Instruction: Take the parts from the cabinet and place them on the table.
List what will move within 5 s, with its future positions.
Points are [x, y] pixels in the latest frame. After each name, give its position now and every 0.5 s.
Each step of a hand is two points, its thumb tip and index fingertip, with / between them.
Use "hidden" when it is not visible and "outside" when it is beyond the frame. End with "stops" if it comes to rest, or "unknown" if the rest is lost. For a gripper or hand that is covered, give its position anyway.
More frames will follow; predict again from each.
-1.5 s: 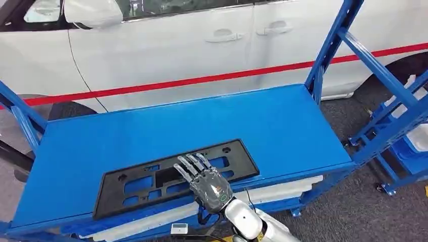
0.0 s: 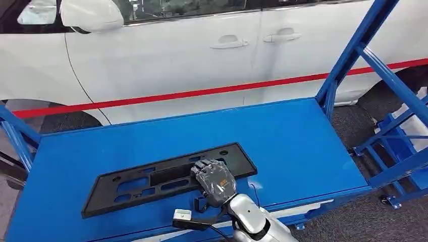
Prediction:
black plastic license plate bracket: [169, 178] [137, 137] [126, 122] [129, 125] [136, 125] [148, 119] [148, 127] [173, 174] [198, 198] [221, 187] [244, 177]
right five-fingered robot hand: [201, 186]/[192, 170] [203, 168]/[202, 150] [207, 159]/[210, 142] [212, 157]/[216, 141] [216, 157]/[221, 142] [219, 158]/[223, 143] [217, 166]/[224, 151] [243, 202]/[248, 187] [256, 222]/[262, 206] [255, 218]/[261, 202] [253, 214]/[261, 197]

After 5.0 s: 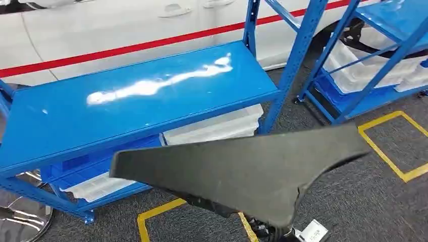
black plastic license plate bracket: [244, 177] [246, 160] [251, 156] [258, 156] [259, 156] [258, 159] [254, 163] [259, 161] [266, 157] [273, 154] [267, 152]
right five-fingered robot hand: [253, 214]/[261, 197] [250, 202]/[258, 187] [252, 201]/[261, 185] [255, 203]/[264, 185] [258, 204]/[267, 185] [264, 206]/[271, 190] [263, 209]/[269, 193] [267, 210]/[273, 193] [272, 211]/[278, 193] [277, 211]/[284, 193] [274, 207]/[280, 190]

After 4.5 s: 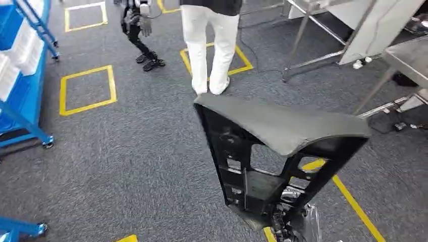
black plastic license plate bracket: [273, 154] [267, 152] [261, 153] [253, 157] [242, 162] [235, 160] [224, 170] [213, 172] [213, 170] [208, 168] [209, 167]
right five-fingered robot hand: [277, 211]/[284, 193] [274, 207]/[280, 190] [272, 206]/[278, 190] [268, 208]/[274, 191] [263, 209]/[269, 193] [262, 208]/[266, 193] [258, 210]/[261, 195] [256, 209]/[258, 194] [258, 205]/[258, 192] [255, 204]/[255, 192] [253, 206]/[254, 193]

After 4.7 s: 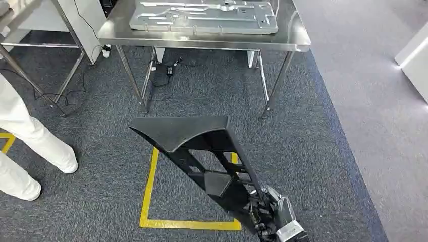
black plastic license plate bracket: [206, 167] [211, 167] [207, 170] [204, 172] [202, 175] [203, 175] [204, 175] [204, 176] [204, 177] [251, 158] [287, 149]
right five-fingered robot hand: [253, 205]/[253, 193] [253, 207]/[255, 193] [252, 207]/[255, 192] [251, 207]/[255, 192] [251, 207]/[255, 191] [252, 207]/[256, 192] [252, 207]/[257, 192] [254, 204]/[255, 189] [256, 201]/[254, 186] [285, 176]/[291, 163] [305, 164]/[313, 150]

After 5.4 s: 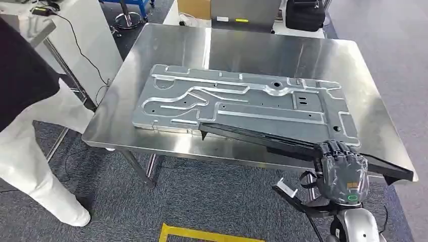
black plastic license plate bracket: [304, 150] [298, 149] [292, 148] [284, 149] [272, 153] [264, 157] [258, 160] [259, 160] [262, 155] [257, 136] [255, 115]
right five-fingered robot hand: [313, 164]/[318, 148] [308, 162]/[312, 145] [304, 159]/[305, 142] [298, 158]/[299, 140] [291, 160]/[292, 140] [287, 160]/[287, 135] [285, 162]/[286, 127] [277, 167]/[286, 127] [270, 168]/[286, 128] stops

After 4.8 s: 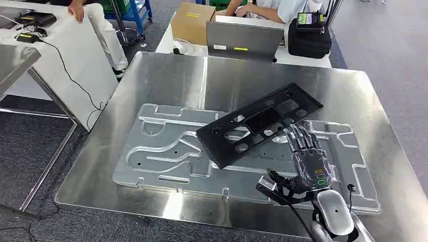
black plastic license plate bracket: [259, 124] [247, 102] [244, 83] [241, 68] [234, 56] [226, 45] [247, 38] [268, 31] [295, 29] [343, 41] [381, 51]
right five-fingered robot hand: [269, 170]/[285, 129] [269, 172]/[285, 130] [271, 183]/[287, 141] [273, 191]/[288, 150] outside outside outside outside outside outside outside

